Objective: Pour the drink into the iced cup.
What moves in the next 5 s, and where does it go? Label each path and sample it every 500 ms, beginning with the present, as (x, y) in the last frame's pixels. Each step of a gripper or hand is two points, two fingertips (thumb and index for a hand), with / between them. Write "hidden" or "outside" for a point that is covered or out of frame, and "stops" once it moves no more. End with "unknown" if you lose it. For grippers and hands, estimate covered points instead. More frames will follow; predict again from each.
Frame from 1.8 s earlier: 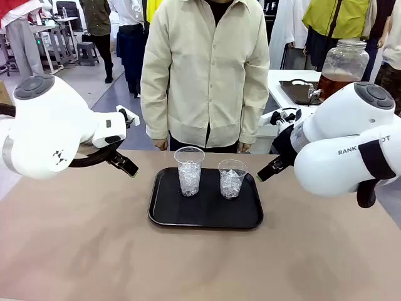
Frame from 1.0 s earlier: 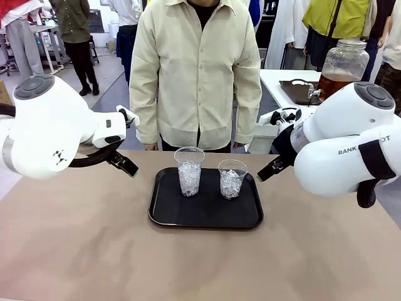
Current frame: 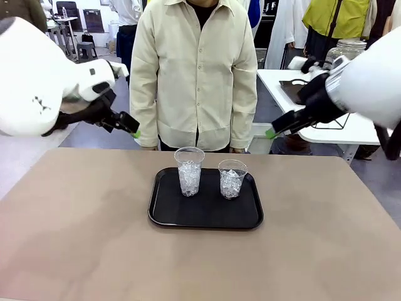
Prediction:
hand on the left: (157, 154)/(153, 157) (158, 153)/(153, 156) (158, 153)/(154, 156) (158, 153)/(154, 156) (158, 153)/(154, 156) (161, 152)/(156, 155) (163, 152)/(159, 155) (166, 151)/(161, 154) (169, 148)/(165, 150) (174, 148)/(170, 150) (177, 147)/(173, 150)
hand on the right: (231, 152)/(235, 155) (231, 152)/(235, 155) (231, 152)/(235, 155) (231, 152)/(235, 155) (231, 152)/(235, 155) (234, 152)/(238, 154) (237, 151)/(241, 154) (242, 151)/(246, 153) (257, 149)/(262, 152) (253, 142)/(253, 151) (250, 137)/(246, 151)
robot's left gripper: (138, 135)/(114, 129) (135, 119)/(114, 127) (134, 125)/(113, 135) (132, 118)/(112, 130) (109, 98)/(102, 123) (109, 119)/(105, 145) (112, 116)/(110, 140) stops
robot's right gripper: (289, 132)/(267, 135) (291, 132)/(277, 121) (291, 140)/(278, 128) (288, 140)/(277, 125) (297, 127)/(297, 100) (297, 142)/(300, 114) stops

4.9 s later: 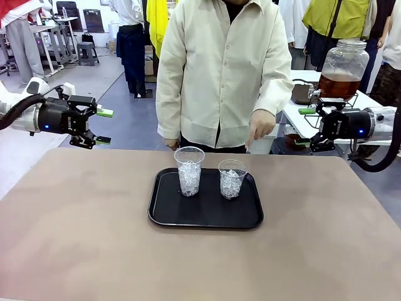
hand on the left: (177, 147)/(174, 150) (177, 147)/(173, 150) (174, 148)/(171, 150) (169, 149)/(165, 152) (163, 152)/(159, 155) (160, 154)/(155, 157) outside outside outside outside outside
hand on the right: (251, 136)/(246, 150) (247, 139)/(243, 154) (244, 141)/(240, 157) (241, 140)/(239, 156) (238, 139)/(237, 156) (237, 139)/(237, 157) (236, 139)/(237, 157) (238, 139)/(239, 156) (235, 137)/(235, 156) (233, 138)/(234, 156) (232, 139)/(233, 157)
robot's right gripper: (295, 141)/(299, 112) (295, 141)/(299, 112) (295, 141)/(299, 113) (295, 144)/(301, 126) (294, 147)/(301, 136) (293, 146)/(300, 138) (285, 143)/(291, 152) (277, 150)/(281, 164) (277, 151)/(281, 164) (267, 159)/(271, 174) (256, 165)/(261, 181)

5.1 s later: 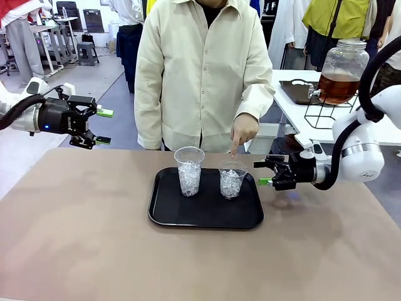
short clear plastic cup with ice: (232, 179) (232, 179) (232, 179) (232, 179) (231, 179) (231, 176) (231, 165) (231, 153) (230, 136) (229, 121) (229, 122)
hand on the right: (232, 139)/(232, 157) (231, 140)/(231, 158) (237, 133)/(237, 147) (239, 149)/(242, 152) outside outside outside outside outside (241, 152)/(244, 155) (235, 127)/(233, 127)
robot's right gripper: (253, 166)/(258, 181) (245, 168)/(250, 183) (240, 168)/(245, 184) (234, 170)/(240, 185) (229, 171)/(234, 186) (224, 171)/(230, 186) (221, 175)/(226, 185) (221, 167)/(226, 177) (222, 125)/(227, 133) (222, 117)/(226, 124) (222, 118)/(227, 125)

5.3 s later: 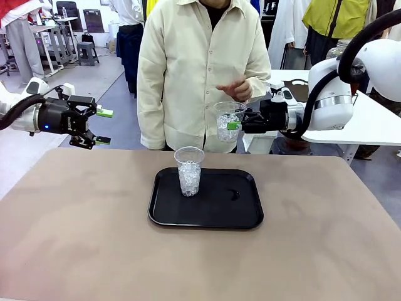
short clear plastic cup with ice: (229, 122) (229, 122) (229, 122) (229, 122) (228, 122) (227, 117) (228, 116) (228, 116) (229, 115) (237, 114) (252, 111)
hand on the left: outside (166, 151)/(162, 154) (173, 147)/(170, 150) (175, 144)/(171, 147) (174, 145)/(170, 148) (167, 148)/(164, 150) (166, 148)/(163, 151) (166, 149)/(162, 152) (165, 149)/(161, 152) outside outside
hand on the right: (228, 92)/(216, 87) (224, 101)/(210, 108) (225, 102)/(213, 112) (225, 102)/(213, 112) (225, 102)/(213, 112) (224, 97)/(213, 107) (227, 97)/(214, 106) (229, 97)/(216, 105) (232, 97)/(217, 104) (239, 97)/(228, 103) (252, 97)/(249, 101)
robot's right gripper: (222, 118)/(227, 125) (222, 118)/(227, 125) (222, 118)/(227, 125) (222, 118)/(226, 125) (222, 118)/(226, 125) (227, 116)/(234, 125) (246, 117)/(253, 127) (272, 134)/(281, 147) (283, 139)/(291, 151) stops

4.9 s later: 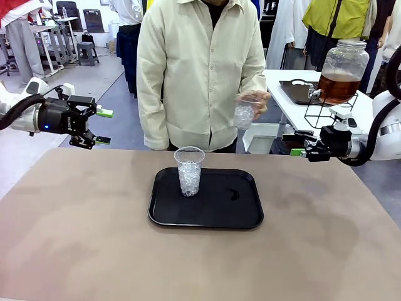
short clear plastic cup with ice: (245, 112) (281, 109) (296, 109) (302, 111) stops
hand on the left: outside outside (280, 107)/(279, 112) (304, 93)/(306, 93) (316, 86)/(319, 83) (319, 87)/(322, 83) stops
hand on the right: (246, 96)/(238, 101) (276, 102)/(293, 102) (290, 103)/(306, 101) (295, 105)/(312, 102) (298, 106)/(315, 103) stops

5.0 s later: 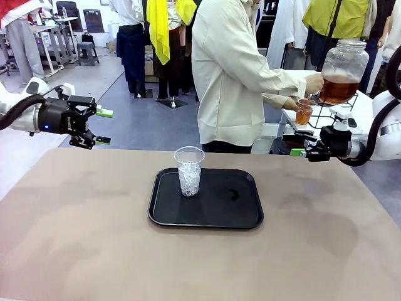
short clear plastic cup with ice: (305, 112) (305, 112) (303, 111) (296, 88) (296, 80) (301, 81) stops
hand on the left: (320, 88)/(323, 84) (313, 88)/(316, 85) (307, 93)/(311, 85) (281, 112)/(284, 111) (262, 128)/(263, 131) (249, 143)/(247, 146) (242, 149)/(239, 153) (230, 152)/(226, 156) (222, 152)/(218, 156) (204, 149)/(199, 154) (188, 145)/(182, 151)
hand on the right: (298, 108)/(314, 103) (299, 108)/(314, 103) (297, 107)/(312, 103) (293, 85)/(304, 80) (295, 78)/(303, 73) (299, 80)/(307, 77) (300, 80)/(309, 79) (278, 95)/(283, 90) (268, 118)/(275, 112) (251, 137)/(257, 139) (248, 150)/(253, 153)

